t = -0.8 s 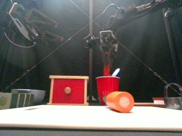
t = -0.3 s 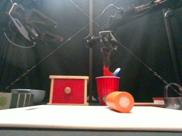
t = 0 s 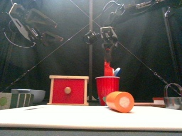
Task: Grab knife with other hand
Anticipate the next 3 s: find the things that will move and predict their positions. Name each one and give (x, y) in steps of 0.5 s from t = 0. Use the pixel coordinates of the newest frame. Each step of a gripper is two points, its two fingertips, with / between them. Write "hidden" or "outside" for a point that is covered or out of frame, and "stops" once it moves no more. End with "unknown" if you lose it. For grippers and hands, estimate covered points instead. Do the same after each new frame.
red plastic knife: (109, 70) (111, 53) (109, 48) (106, 45) (102, 43) (100, 44) (101, 45)
left gripper: (56, 25)/(63, 39) (56, 25)/(63, 39) (57, 24)/(63, 39) (62, 26)/(67, 41) (70, 31)/(72, 45) (84, 42)/(82, 48) (90, 47)/(87, 48)
right gripper: (108, 62)/(110, 62) (113, 43)/(115, 43) (117, 38)/(119, 39) (118, 36)/(120, 38) (116, 35)/(118, 37) (116, 36)/(117, 39) (116, 37)/(118, 39)

